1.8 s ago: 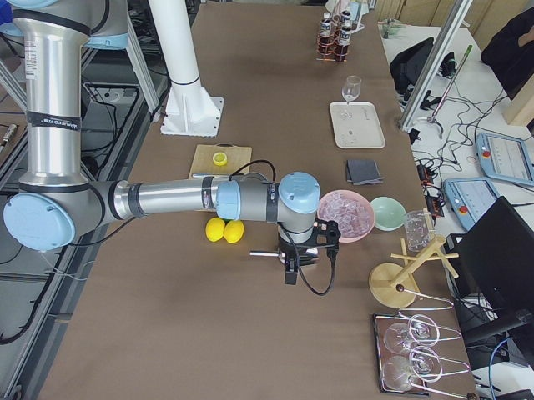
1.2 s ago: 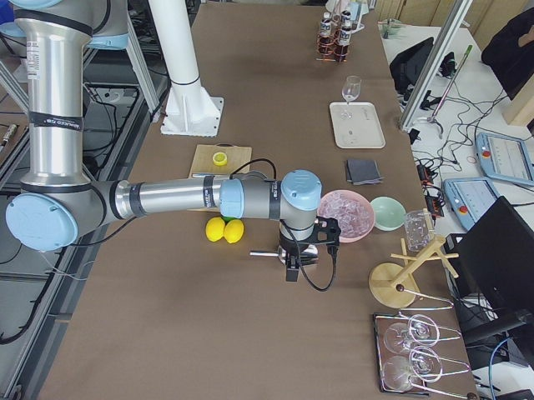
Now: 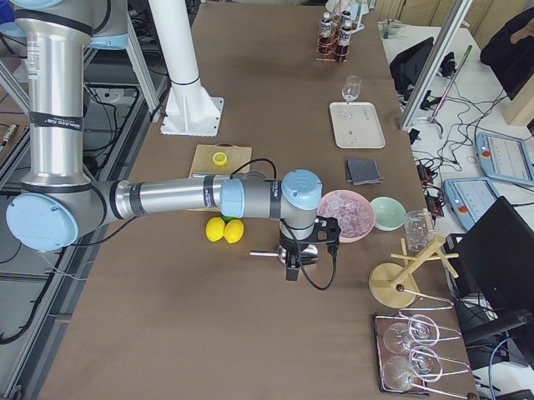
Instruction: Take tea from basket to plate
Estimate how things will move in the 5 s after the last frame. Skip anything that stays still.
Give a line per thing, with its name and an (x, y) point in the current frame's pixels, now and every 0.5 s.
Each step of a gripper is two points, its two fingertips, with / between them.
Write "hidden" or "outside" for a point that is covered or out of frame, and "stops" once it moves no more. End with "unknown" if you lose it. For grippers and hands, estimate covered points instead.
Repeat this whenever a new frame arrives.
robot's left gripper: outside outside outside outside outside outside outside outside outside outside (342, 0)/outside

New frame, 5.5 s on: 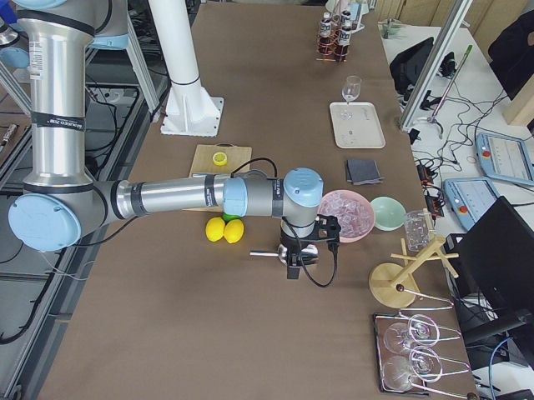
tea bottle with white cap: (343, 42) (343, 38) (344, 35) (339, 38) (330, 47) (320, 55) (315, 66) (310, 78) (305, 90) (300, 97) (295, 104)
copper wire basket: (334, 38) (334, 35) (334, 32) (329, 34) (320, 41) (310, 49) (304, 59) (298, 71) (292, 82) (288, 90) (283, 96)
tea bottle with white cap: (325, 34) (325, 31) (326, 27) (322, 30) (313, 37) (304, 45) (297, 56) (291, 69) (284, 81) (280, 89) (276, 95)
tea bottle with white cap: (342, 30) (342, 27) (342, 23) (338, 26) (332, 33) (325, 40) (318, 49) (310, 60) (303, 71) (298, 78) (295, 84)
robot's left gripper: (340, 1)/(331, 1) outside outside outside outside (324, 7)/(320, 8) (313, 20)/(308, 20) (299, 35)/(294, 35) (295, 47)/(290, 47) (295, 55)/(290, 55) (288, 64)/(283, 64)
robot's right gripper: (291, 247)/(291, 275) (291, 247)/(291, 275) (294, 244)/(294, 272) (306, 224)/(307, 252) (312, 190)/(315, 217) (310, 165)/(315, 190) (315, 145)/(323, 170) (319, 142)/(330, 164) (322, 136)/(337, 156) (320, 112)/(337, 129) (308, 107)/(327, 120)

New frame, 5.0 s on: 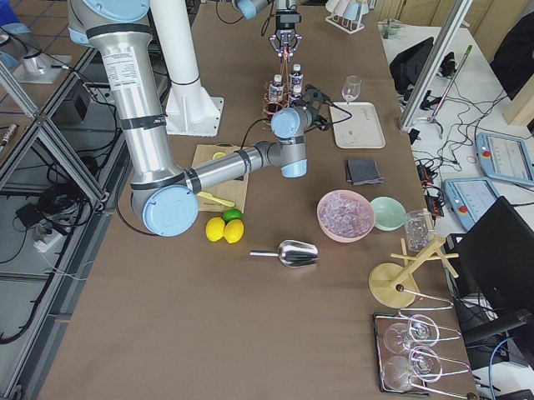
tea bottle with white cap: (295, 105) (294, 107) (293, 109) (294, 110) (294, 112) (295, 111) (295, 111) (295, 109) (295, 107) (298, 103) (304, 95)
robot's right gripper: (307, 107)/(326, 120) (305, 106)/(325, 115) (300, 95)/(320, 102) (292, 85)/(311, 92) (290, 83)/(309, 91) (291, 85)/(310, 93) (292, 84)/(310, 91) (294, 84)/(308, 90) (298, 85)/(305, 88) (297, 71)/(304, 73) (306, 62)/(313, 64)

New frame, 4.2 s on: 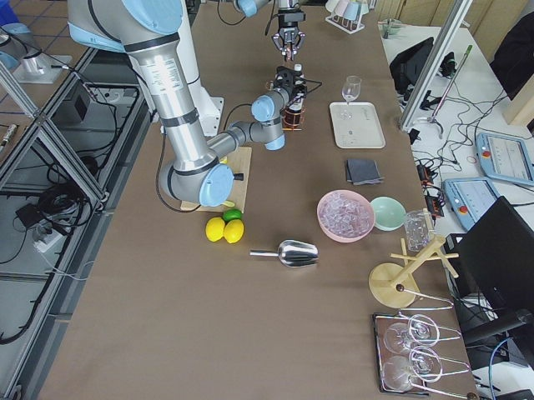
tea bottle with white cap: (295, 107) (301, 99) (307, 92) (313, 84) (327, 91) (340, 95) (351, 99) (363, 102) (367, 107) (367, 112) (366, 118)
copper wire basket: (285, 102) (286, 102) (287, 102) (288, 102) (288, 102) (291, 96) (296, 86) (302, 77) (307, 66) (313, 53) (318, 41)
tea bottle with white cap: (276, 99) (277, 99) (278, 99) (279, 99) (279, 99) (283, 93) (290, 82) (296, 72) (302, 61) (307, 49) (312, 37)
tea bottle with white cap: (296, 86) hidden hidden hidden (295, 85) (299, 80) (305, 71) (311, 63) (317, 53) (322, 42) (328, 31)
robot's left gripper: (291, 62)/(286, 63) (292, 62)/(286, 63) (292, 63)/(287, 63) (292, 63)/(287, 63) (292, 63)/(287, 63) (292, 62)/(287, 63) (297, 56)/(292, 57) (309, 41)/(304, 42) (322, 20)/(318, 21) (324, 9)/(320, 10) (324, 2)/(319, 3)
robot's right gripper: (298, 81)/(304, 83) (300, 65)/(306, 68) (310, 59)/(317, 62) (317, 53)/(324, 55) (331, 58)/(338, 61) (352, 66)/(358, 69) (374, 69)/(380, 73) (380, 75)/(385, 79) (379, 84)/(384, 89) (378, 92)/(383, 97) (380, 92)/(385, 97)

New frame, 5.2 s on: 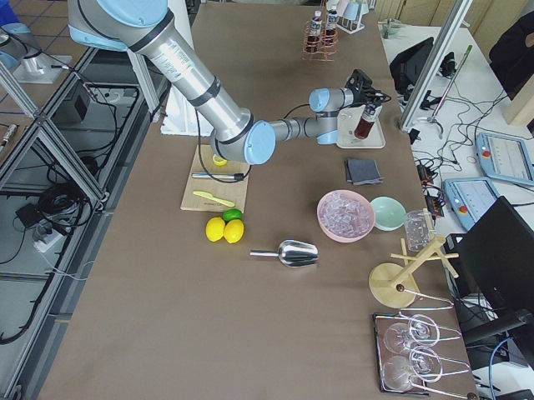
robot's right gripper: (380, 93)/(385, 98) (377, 95)/(382, 100) (374, 96)/(379, 100) (371, 94)/(378, 100) (367, 89)/(379, 100) (363, 83)/(378, 95) (356, 74)/(372, 86) (347, 75)/(362, 87) (332, 81)/(347, 94) (333, 107)/(345, 121) (346, 154)/(352, 172)

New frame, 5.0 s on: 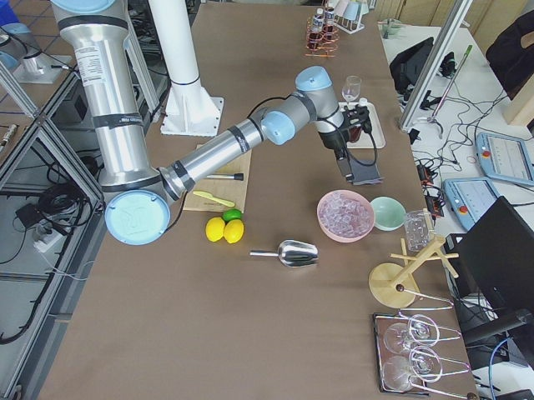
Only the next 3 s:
robot's right gripper: (347, 160)/(351, 179) (335, 207)/(332, 232) (319, 233)/(313, 262) (317, 240)/(311, 268) (316, 242)/(310, 270) stops

